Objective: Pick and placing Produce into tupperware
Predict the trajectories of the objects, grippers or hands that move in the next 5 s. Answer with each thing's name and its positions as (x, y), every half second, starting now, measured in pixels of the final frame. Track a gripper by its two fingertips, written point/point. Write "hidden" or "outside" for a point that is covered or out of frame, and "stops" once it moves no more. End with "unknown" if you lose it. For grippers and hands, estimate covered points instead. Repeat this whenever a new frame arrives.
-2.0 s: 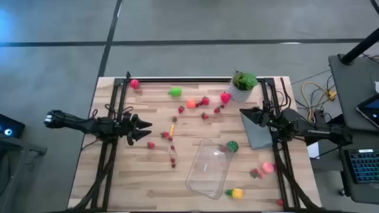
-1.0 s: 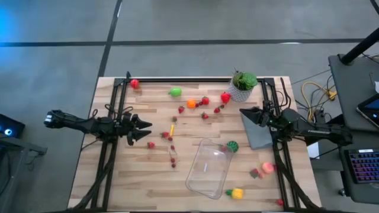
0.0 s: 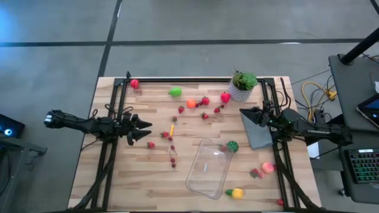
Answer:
robot's right gripper: (241, 112)/(239, 110) (241, 112)/(239, 110) (249, 102)/(244, 102) (266, 135)/(256, 122) (253, 133)/(248, 123) (261, 141)/(265, 134) (264, 147)/(274, 144) (260, 158)/(269, 154) (264, 163)/(275, 158) (265, 162)/(277, 160) (260, 168)/(272, 166)

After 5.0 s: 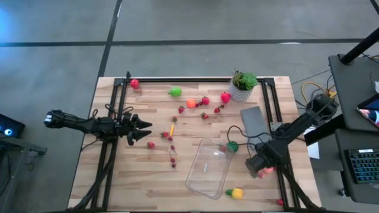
pink peach: (268, 168) (268, 169) (267, 169) (267, 169) (267, 170) (267, 170) (267, 170) (265, 166) hidden (228, 152) (227, 152)
robot's right gripper: (260, 168)/(273, 166) (262, 169)/(274, 165) (261, 170)/(273, 166) (260, 169)/(271, 165) (263, 171)/(273, 168) (263, 171)/(274, 167) (263, 171)/(271, 168) (253, 168)/(262, 165) (237, 158)/(245, 154) (224, 154)/(232, 151) (224, 154)/(231, 150)

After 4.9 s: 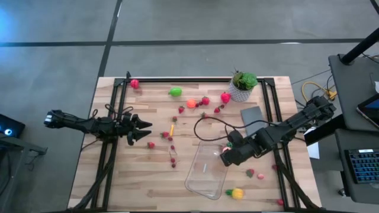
pink peach: (227, 152) (225, 153) (223, 154) (217, 160) (211, 164) stops
robot's left gripper: (153, 126)/(153, 133) (153, 126)/(153, 133) (153, 126)/(153, 133) (153, 126)/(153, 133) (153, 126)/(153, 133) (153, 124)/(152, 132) (146, 109)/(145, 112) (148, 114)/(147, 121) (148, 129)/(149, 139) (151, 138)/(152, 147) (150, 143)/(152, 152)
robot's right gripper: (224, 155)/(231, 151) (222, 157)/(228, 152) (220, 159)/(225, 153) (215, 167)/(217, 158) (212, 167)/(216, 158) (194, 148)/(202, 139) (187, 136)/(196, 127) (190, 131)/(198, 122) (196, 133)/(205, 123) (199, 139)/(208, 129) (201, 144)/(210, 134)

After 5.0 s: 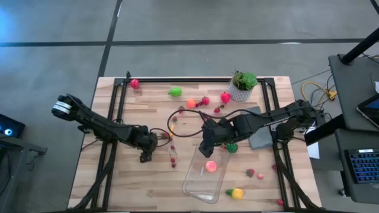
red strawberry: hidden hidden hidden (172, 144) (200, 154) (203, 166) (197, 168) stops
robot's left gripper: (150, 143)/(152, 152) (152, 143)/(153, 148) (155, 143)/(156, 148) (176, 142)/(176, 148) (202, 154)/(202, 159) (204, 159)/(206, 167) (188, 140)/(193, 150) (148, 102)/(159, 105) (139, 79)/(146, 80) (135, 81)/(141, 82) (130, 79)/(137, 80)
robot's right gripper: (201, 144)/(210, 134) (202, 144)/(210, 134) (202, 143)/(211, 133) (215, 134)/(224, 124) (230, 140)/(239, 130) (232, 142)/(240, 132) (236, 136)/(244, 125) (239, 120)/(250, 113) (238, 111)/(250, 105) stops

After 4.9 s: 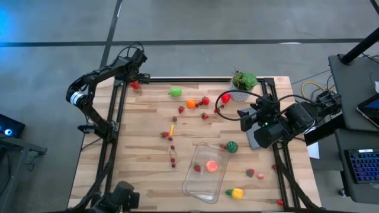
red strawberry: (197, 168) (197, 168) (197, 168) (197, 168) (197, 168) (197, 168) (196, 171) (195, 177) (193, 183) stops
red pomegranate: (134, 84) (134, 84) (134, 84) (135, 84) (143, 86) (166, 95) (181, 110) (189, 129) (197, 147) (205, 156) (209, 156)
robot's left gripper: (131, 79)/(137, 80) (130, 86)/(139, 86) (130, 84)/(139, 83) (131, 86)/(138, 86) (134, 83)/(141, 83) (163, 81)/(168, 85) (192, 130)/(193, 138) (200, 157)/(201, 165) (200, 155)/(203, 167) (191, 150)/(194, 162) (184, 143)/(187, 156)
robot's right gripper: (238, 111)/(249, 105) (238, 110)/(249, 104) (238, 110)/(250, 104) (238, 108)/(250, 103) (238, 107)/(250, 102) (238, 109)/(250, 103) (238, 116)/(249, 109) (241, 128)/(251, 120) (241, 133)/(250, 124) (252, 162)/(260, 150) (274, 190)/(277, 176)

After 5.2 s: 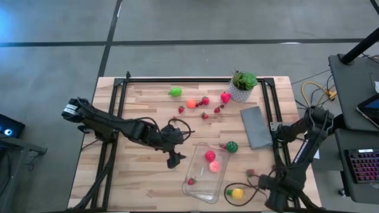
robot's left gripper: (182, 144)/(185, 156) (180, 143)/(183, 155) (181, 140)/(185, 152) (182, 138)/(185, 150) (182, 137)/(185, 149) (181, 136)/(185, 148) (181, 135)/(186, 147) (182, 135)/(186, 147) (185, 135)/(189, 146) (184, 135)/(189, 146) (181, 137)/(187, 147)
robot's right gripper: (276, 201)/(281, 187) (280, 210)/(283, 196) (284, 210)/(288, 196) (284, 212)/(287, 198) (283, 211)/(286, 202) (283, 211)/(285, 203) (282, 208)/(284, 204) (275, 203)/(277, 199) (257, 187)/(260, 184) (234, 168)/(236, 164) (218, 168)/(219, 164)

